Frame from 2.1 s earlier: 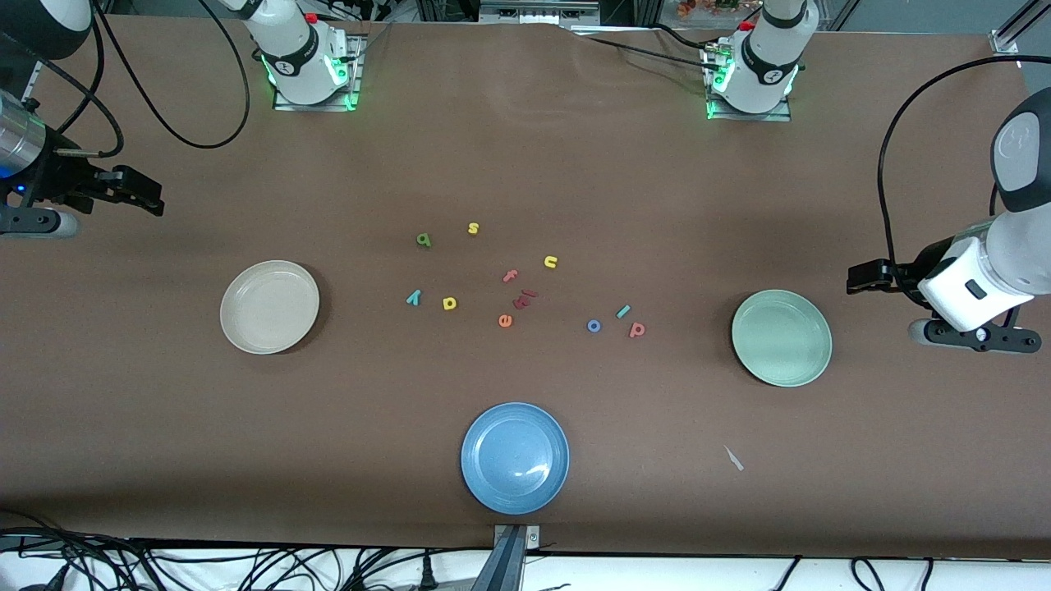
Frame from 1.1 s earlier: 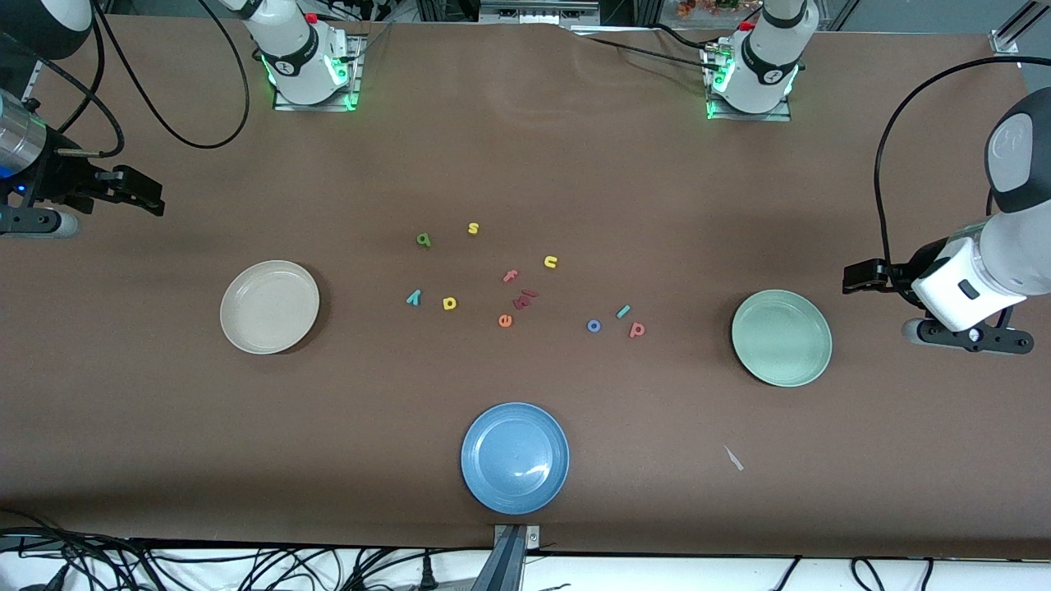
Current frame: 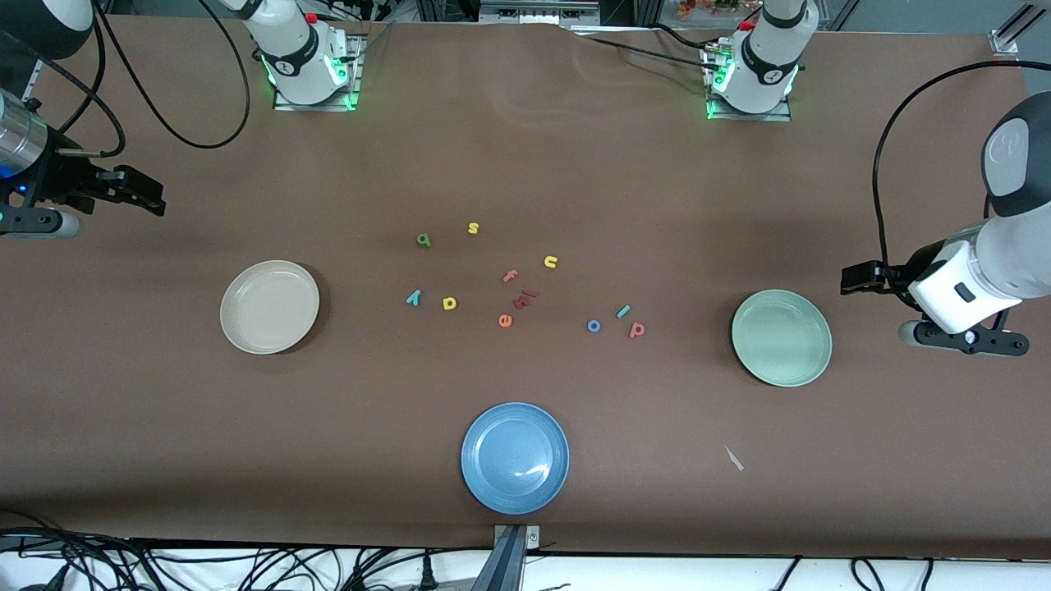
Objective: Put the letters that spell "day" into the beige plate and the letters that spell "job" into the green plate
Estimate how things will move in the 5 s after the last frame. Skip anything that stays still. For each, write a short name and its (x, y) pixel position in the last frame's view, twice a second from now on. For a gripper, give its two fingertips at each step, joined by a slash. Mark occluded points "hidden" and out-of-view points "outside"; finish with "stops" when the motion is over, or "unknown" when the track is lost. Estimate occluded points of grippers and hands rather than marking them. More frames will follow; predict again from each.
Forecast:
robot's right gripper: (96, 209)/(161, 211) (96, 209)/(161, 211) (96, 209)/(161, 211) (97, 209)/(162, 210) (97, 209)/(162, 210) (97, 209)/(162, 210) (97, 209)/(162, 210) (100, 208)/(165, 210) (134, 204)/(198, 201) (161, 201)/(225, 195) (216, 198)/(277, 185)

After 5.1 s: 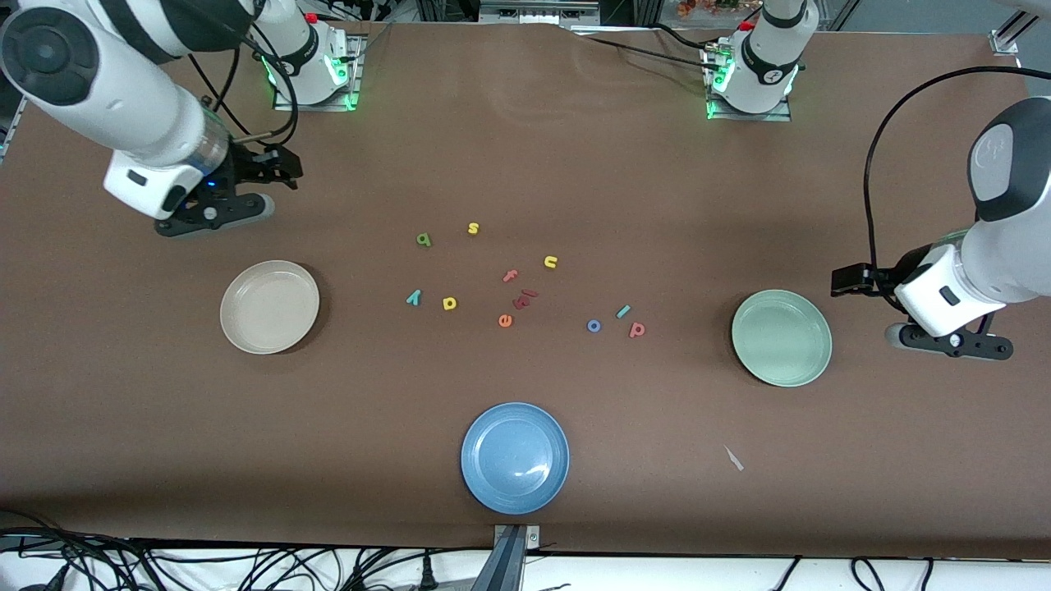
robot's left gripper: (835, 290)/(895, 298) (793, 294)/(850, 301) (682, 316)/(732, 311) (629, 313)/(669, 305) (613, 310)/(646, 302) (610, 314)/(636, 306) (613, 314)/(634, 307) (615, 315)/(632, 309) stops
robot's right gripper: (231, 199)/(290, 185) (285, 220)/(341, 205) (330, 239)/(381, 227) (359, 243)/(404, 230) (377, 241)/(418, 224) (385, 249)/(422, 226) (400, 253)/(434, 230) (405, 249)/(436, 227) (408, 247)/(433, 229) (411, 247)/(432, 233) (416, 246)/(429, 237)

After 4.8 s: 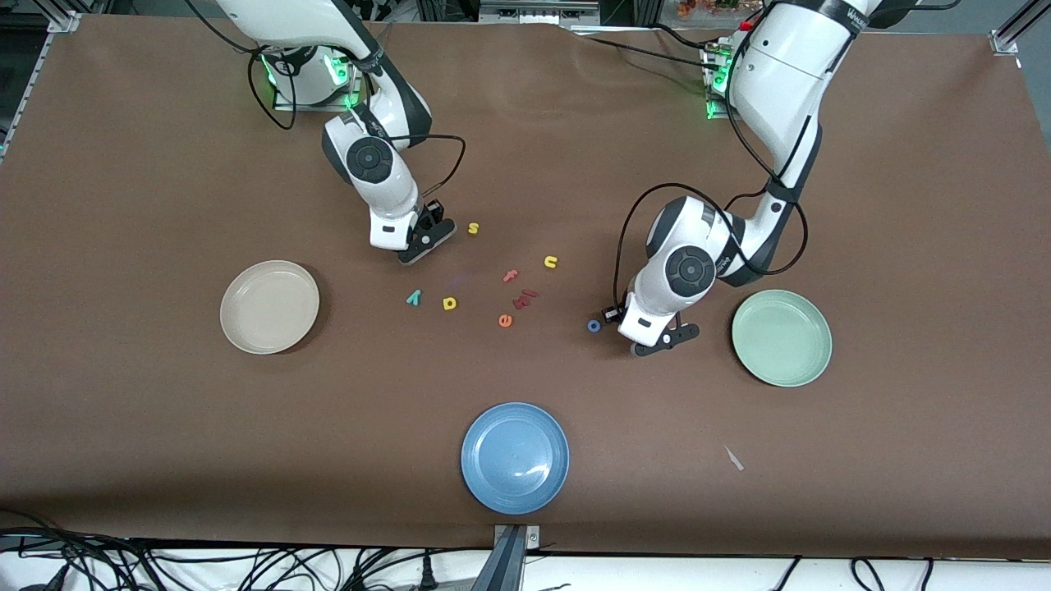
robot's left gripper: (616, 317)/(629, 312) (620, 324)/(634, 319) (689, 323)/(704, 318) (779, 335)/(794, 332) (782, 337)/(797, 334) (774, 343)/(796, 340) (775, 357)/(818, 351) (782, 351)/(828, 346) (739, 347)/(784, 337) (660, 358)/(699, 345) (625, 349)/(660, 339)
robot's right gripper: (414, 247)/(429, 236) (418, 245)/(428, 238) (418, 247)/(428, 239) (379, 258)/(391, 252) (320, 277)/(333, 273) (270, 298)/(284, 294) (256, 309)/(288, 300) (281, 307)/(325, 296) (325, 300)/(369, 299) (363, 293)/(405, 301) (383, 293)/(423, 304)

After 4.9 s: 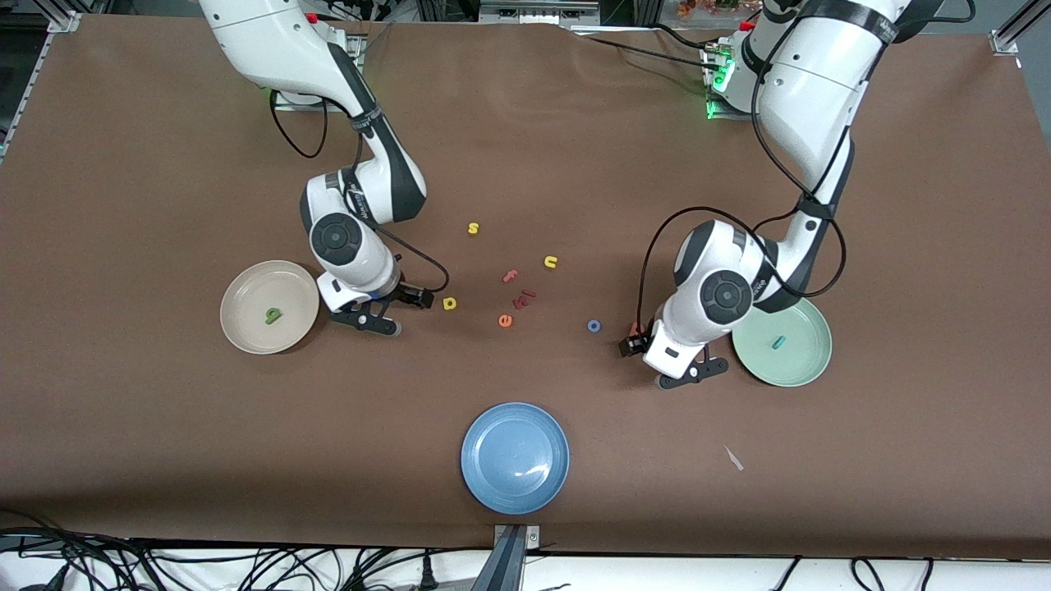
robot's left gripper: (628, 351)/(664, 340) (616, 341)/(649, 332) (621, 340)/(651, 332) (624, 336)/(646, 330) (626, 336)/(644, 331) (627, 335)/(643, 331) (628, 335)/(642, 332) (637, 342)/(651, 338) (721, 327)/(736, 324) (784, 322)/(800, 321) (766, 325)/(782, 324)
robot's right gripper: (380, 294)/(420, 305) (388, 294)/(426, 304) (402, 296)/(424, 302) (409, 298)/(419, 301) (403, 299)/(414, 301) (343, 306)/(354, 306) (299, 299)/(310, 297) (275, 302)/(305, 293) (322, 299)/(366, 291) (376, 293)/(420, 289) (422, 303)/(464, 301)

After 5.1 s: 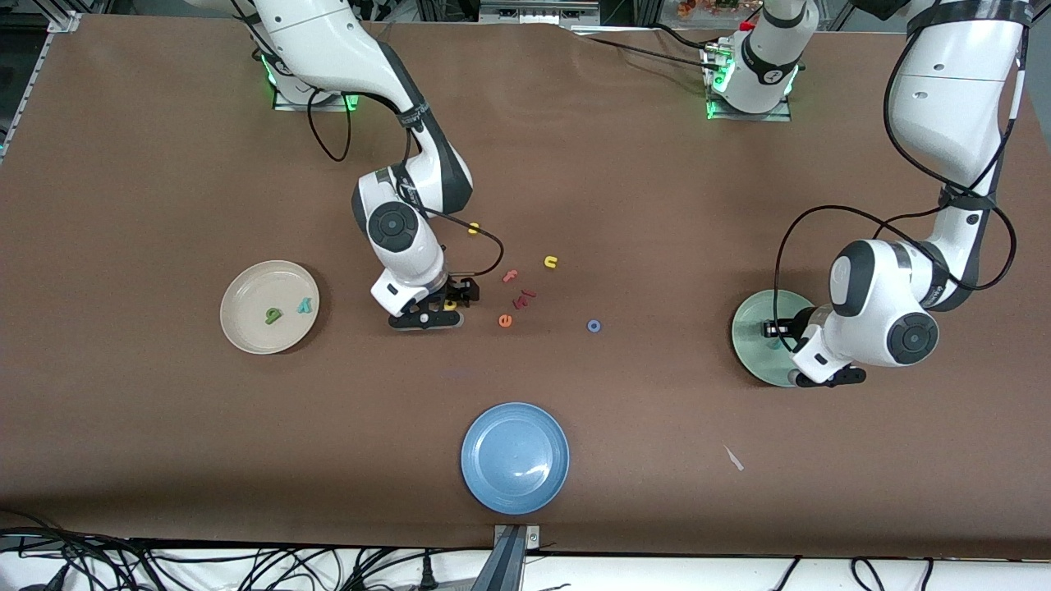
yellow letter a: (448, 304) hidden hidden hidden hidden hidden hidden hidden (284, 302) hidden hidden
robot's left gripper: (765, 326)/(783, 325) (745, 336)/(788, 331) (659, 342)/(700, 328) (585, 335)/(616, 324) (579, 344)/(611, 334) (574, 334)/(605, 326) (581, 335)/(610, 328) (583, 333)/(606, 328) (590, 333)/(600, 330) (632, 344)/(643, 341) (737, 341)/(749, 339)
robot's right gripper: (423, 305)/(465, 303) (429, 308)/(468, 306) (439, 307)/(466, 305) (444, 308)/(458, 307) (445, 305)/(458, 304) (411, 306)/(424, 305) (346, 303)/(359, 300) (294, 300)/(307, 296) (265, 308)/(303, 295) (296, 296)/(342, 288) (307, 276)/(355, 270)

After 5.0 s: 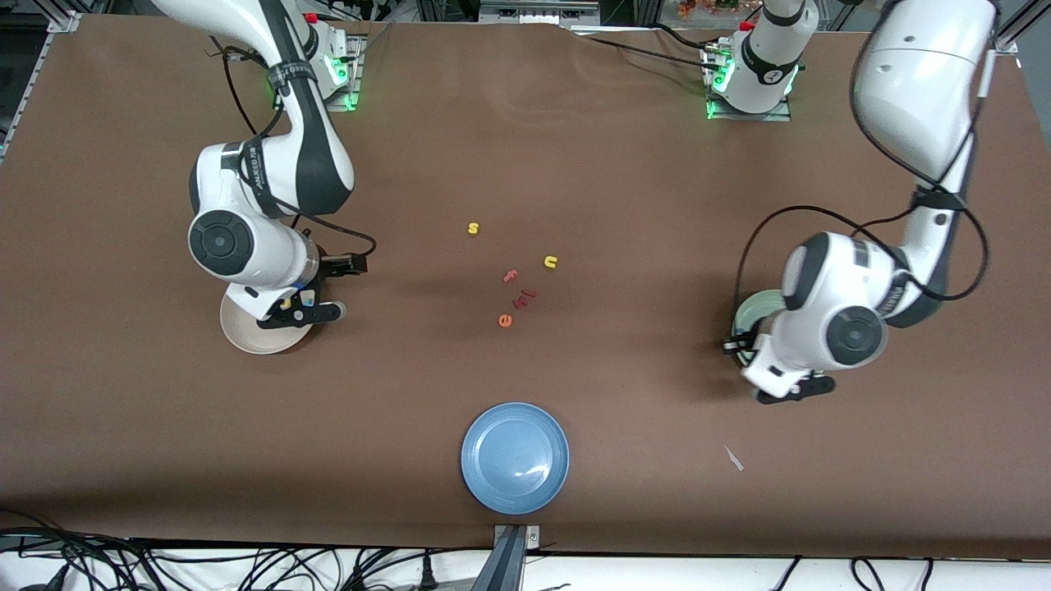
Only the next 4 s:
robot's left gripper: (735, 341)/(747, 339) (777, 322)/(788, 321) (752, 316)/(769, 316) (771, 330)/(817, 328) (835, 342)/(892, 339) (856, 332)/(918, 331) (884, 312)/(953, 312) (884, 310)/(952, 310) (881, 302)/(951, 303)
robot's right gripper: (306, 276)/(355, 270) (301, 254)/(353, 247) (225, 212)/(283, 208) (173, 176)/(234, 175) (132, 172)/(193, 175) (120, 185)/(182, 189) (109, 194)/(174, 195) stops

